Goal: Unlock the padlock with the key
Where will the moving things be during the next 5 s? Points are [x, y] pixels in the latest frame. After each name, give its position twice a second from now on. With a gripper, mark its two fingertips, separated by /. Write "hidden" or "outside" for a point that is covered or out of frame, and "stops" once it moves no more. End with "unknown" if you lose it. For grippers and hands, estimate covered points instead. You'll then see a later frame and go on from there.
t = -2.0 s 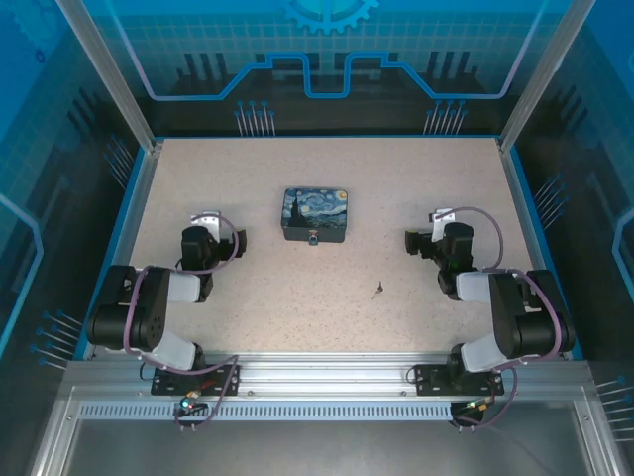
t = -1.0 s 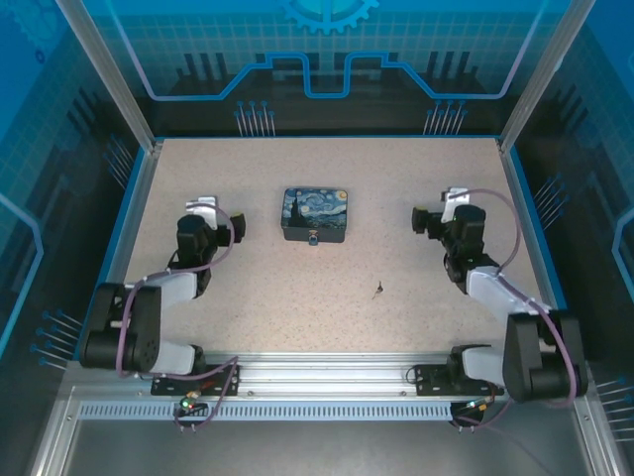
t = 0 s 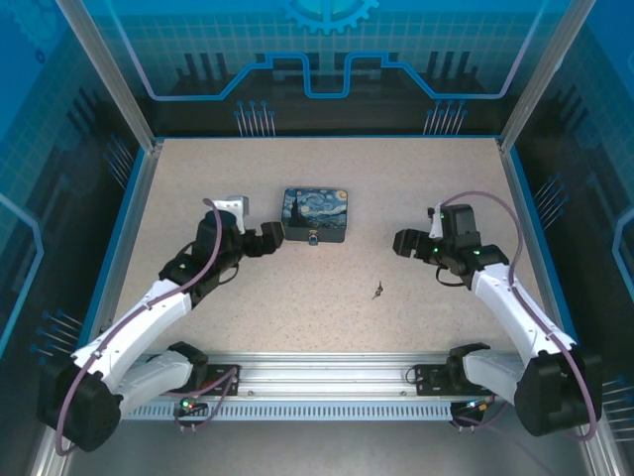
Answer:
small metal keys on ring: [378, 290] [378, 290] [378, 290] [378, 290] [378, 290] [376, 287] [369, 279] [363, 271] [355, 266] [348, 264] [347, 260]
robot's left gripper: [244, 229]/[277, 226] [275, 255]/[307, 251] [276, 244]/[308, 238] [277, 241]/[309, 236] [278, 240]/[310, 234] [278, 239]/[310, 234] [278, 239]/[310, 234] [285, 243]/[316, 236] [315, 251]/[333, 245] [335, 252]/[343, 248] [343, 251]/[348, 248]
robot's right gripper: [399, 242]/[426, 248] [375, 281]/[394, 284] [374, 287]/[388, 289] [375, 287]/[387, 289] [376, 289]/[385, 290] [377, 289]/[381, 290] [374, 285]/[374, 285] [365, 272]/[366, 272] [356, 266]/[357, 266] [350, 262]/[351, 262] [349, 259]/[350, 259]

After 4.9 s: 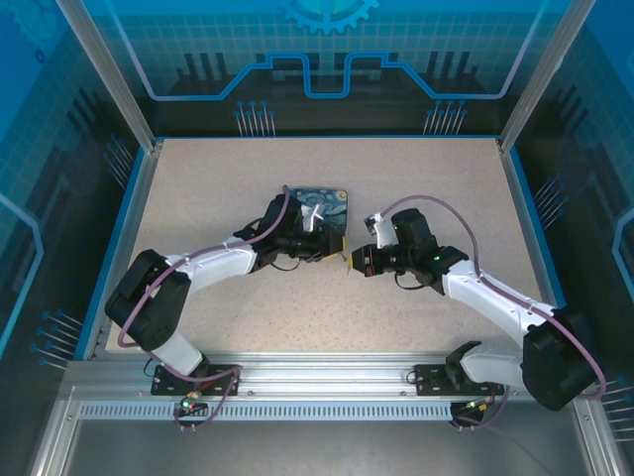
small metal keys on ring: [347, 261] [347, 257] [347, 253] [348, 246] [350, 239] [351, 233] [352, 232] [352, 232] [351, 232] [348, 232] [344, 229]
robot's left gripper: [342, 251]/[347, 248] [346, 250]/[348, 249] [347, 247]/[347, 247] [351, 230]/[351, 230] [353, 221]/[353, 221] [352, 225]/[352, 225] [353, 223]/[353, 223] [354, 225]/[354, 225] [349, 224]/[355, 223] [330, 217]/[343, 208] [323, 235]/[336, 224]
robot's right gripper: [349, 260]/[350, 260] [351, 257]/[351, 257] [361, 244]/[378, 246] [360, 236]/[368, 238] [352, 236]/[357, 237] [354, 232]/[358, 233] [353, 232]/[357, 233] [353, 232]/[355, 232] stops

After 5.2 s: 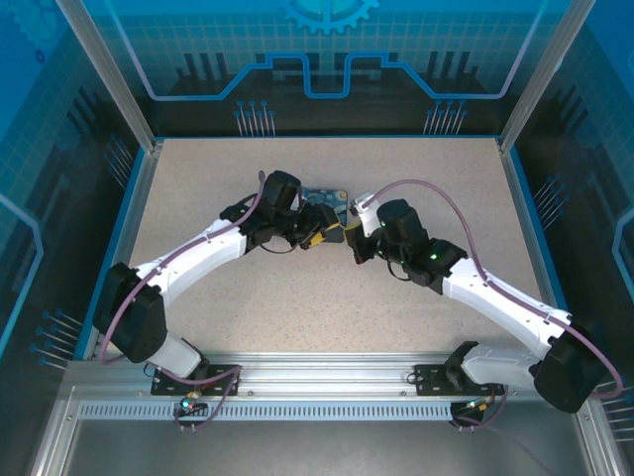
small metal keys on ring: [342, 228] [333, 232] [326, 236] [323, 236] [321, 237] [326, 240] [326, 220] [321, 201] stops
robot's left gripper: [325, 236]/[337, 224] [326, 235]/[336, 225] [329, 233]/[334, 227] [330, 232]/[334, 228] [333, 228]/[333, 227] [328, 234]/[328, 234] [327, 203]/[327, 203] [318, 191]/[318, 191] stops
robot's right gripper: [347, 231]/[348, 230] [340, 236]/[341, 236] [334, 236]/[335, 235] [334, 234]/[335, 233] [334, 233]/[335, 232] [352, 226]/[374, 218] [342, 212]/[359, 220] [337, 195]/[340, 201] [328, 196]/[330, 200] stops

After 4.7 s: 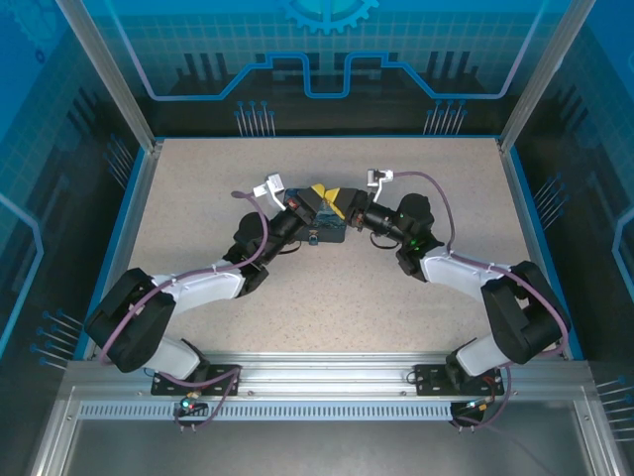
small metal keys on ring: [324, 198] [324, 199] [324, 199] [325, 200] [326, 200] [326, 200] [336, 202] [338, 216] [328, 225] [321, 221] [325, 215]
robot's left gripper: [322, 188]/[322, 188] [322, 188]/[322, 188] [322, 188]/[322, 188] [323, 188]/[323, 188] [324, 189]/[324, 189] [323, 188]/[323, 188] [304, 189]/[313, 183] [272, 193]/[299, 185] [275, 214]/[305, 210] [273, 218]/[302, 212] [291, 250]/[319, 249]
robot's right gripper: [327, 194]/[327, 198] [324, 197]/[325, 199] [324, 199]/[324, 201] [326, 199]/[326, 202] [327, 199]/[328, 200] [328, 200]/[328, 200] [344, 201]/[344, 201] [347, 216]/[347, 216] [332, 236]/[333, 236] [327, 219]/[327, 220] [329, 213]/[329, 214]

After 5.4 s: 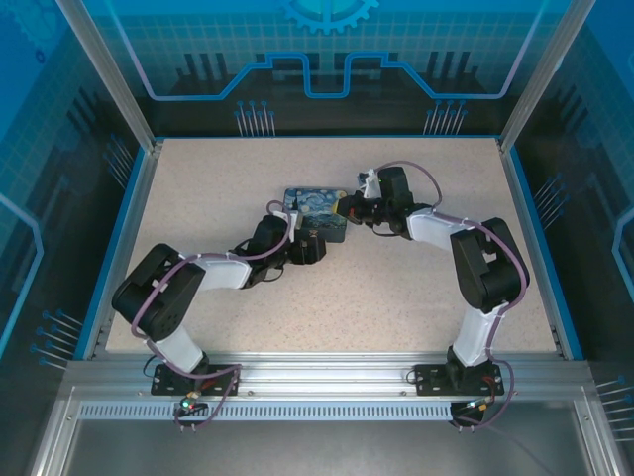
small metal keys on ring: [331, 211] [333, 213] [333, 215] [334, 215] [334, 215] [335, 215] [340, 189] [349, 200] stops
Starry Night tin box: [314, 214] [314, 214] [317, 211] [321, 207] [322, 206] [327, 203] [330, 202] [330, 202] [330, 201] [331, 198] [333, 196]
small blue padlock: hidden [313, 239] [315, 235] [320, 231] [321, 229] [324, 225] [330, 224] [330, 224] [330, 223] [328, 221] [326, 218]
robot's left gripper: [300, 245]/[323, 246] [304, 241]/[324, 245] [309, 239]/[327, 243] [318, 233]/[334, 236] [320, 233]/[336, 235] [326, 228]/[339, 229] [326, 226]/[340, 226] [323, 229]/[340, 229] [320, 228]/[340, 232] [326, 224]/[346, 228] [331, 221]/[350, 222]
robot's right gripper: [334, 210]/[334, 210] [336, 212]/[336, 212] [337, 215]/[337, 215] [337, 215]/[337, 216] [337, 216]/[337, 216] [337, 215]/[338, 216] [343, 189]/[343, 189] [351, 199]/[351, 200] stops

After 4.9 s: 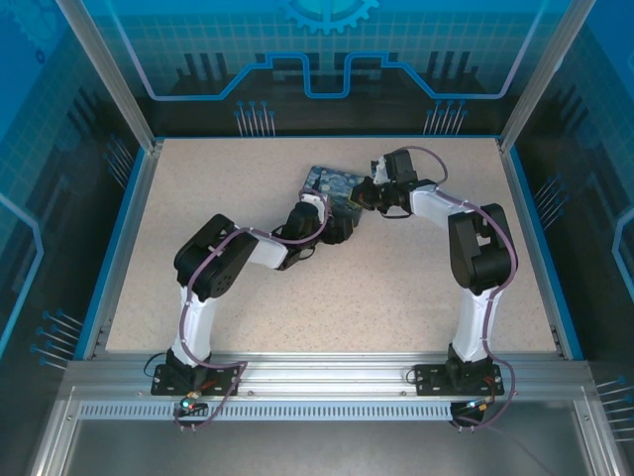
robot's left gripper: [330, 222]/[350, 224] [332, 223]/[349, 223] [328, 221]/[348, 220] [331, 222]/[346, 221] [331, 221]/[343, 219] [330, 218]/[343, 216] [327, 221]/[341, 218] [329, 219]/[339, 217] stops

